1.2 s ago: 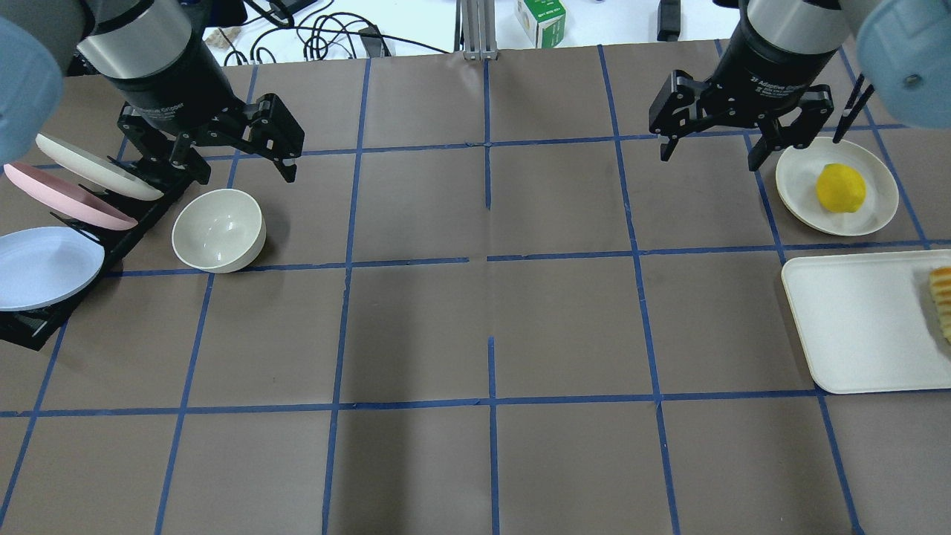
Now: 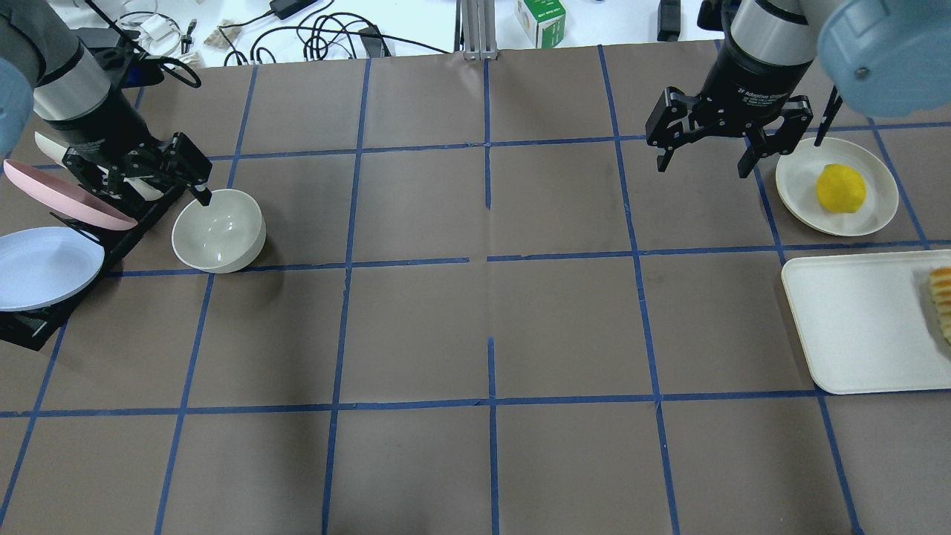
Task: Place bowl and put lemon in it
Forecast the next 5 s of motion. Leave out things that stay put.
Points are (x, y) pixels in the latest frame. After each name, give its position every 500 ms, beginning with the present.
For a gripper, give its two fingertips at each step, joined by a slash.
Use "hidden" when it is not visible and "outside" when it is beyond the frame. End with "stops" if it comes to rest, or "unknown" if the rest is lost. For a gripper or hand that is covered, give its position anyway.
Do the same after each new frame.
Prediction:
white bowl: (218, 230) (218, 230) (218, 230) (218, 230) (223, 228) (230, 222) (236, 211) (347, 213) (461, 215) (492, 231) (485, 233)
yellow lemon: (841, 189) (841, 189) (841, 189) (841, 189) (841, 189) (841, 189) (841, 189) (841, 189) (841, 189) (841, 189) (855, 168)
robot's left gripper: (146, 206)/(208, 200) (141, 221)/(194, 216) (162, 237)/(210, 233) (173, 244)/(219, 241) (191, 238)/(213, 236) (198, 236)/(198, 236) (205, 224)/(205, 224) (342, 197)/(342, 197) (438, 220)/(438, 220) (453, 243)/(453, 243) (421, 230)/(446, 226)
robot's right gripper: (665, 166)/(739, 172) (766, 147)/(834, 150) (828, 154)/(890, 152) (848, 158)/(909, 154) (902, 166)/outside (906, 180)/outside (845, 175)/(903, 177) (824, 175)/(878, 178) (819, 178)/(873, 183) (822, 179)/(861, 183) (837, 160)/(874, 164)

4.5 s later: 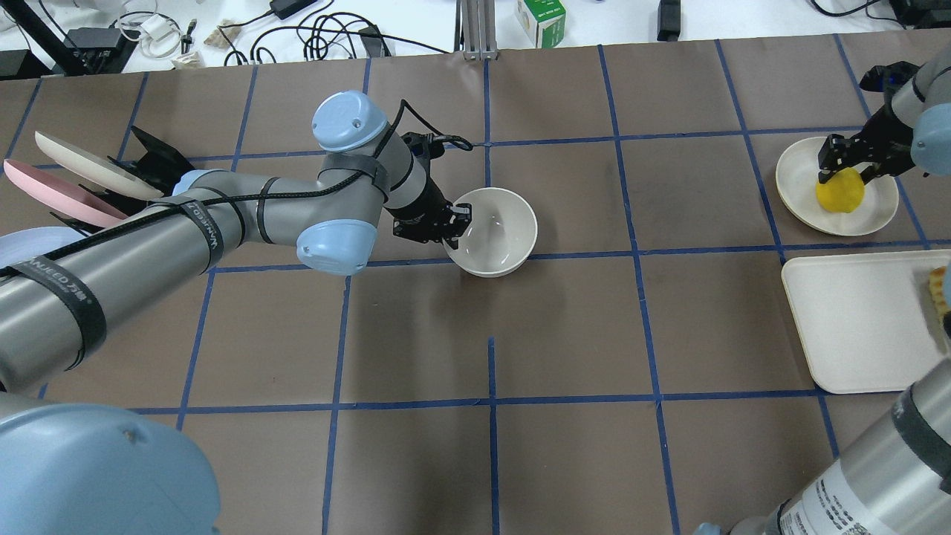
yellow lemon: (841, 189) (856, 167) (805, 144) (666, 156) (561, 196) (505, 214) (488, 228) (485, 239) stops
robot's left gripper: (453, 244)/(453, 244) (419, 229)/(447, 225) (346, 183)/(403, 181) (243, 169)/(311, 179) (230, 170)/(304, 178) (230, 175)/(306, 177) stops
robot's right gripper: (823, 178)/(861, 182) (838, 159)/(874, 163) (796, 129)/(838, 134) (649, 146)/(689, 153) (541, 188)/(579, 193) (483, 205)/(518, 210) (473, 220)/(507, 224) (471, 234)/(504, 237) (468, 241)/(501, 244) (460, 221)/(514, 226) (522, 176)/(585, 178)

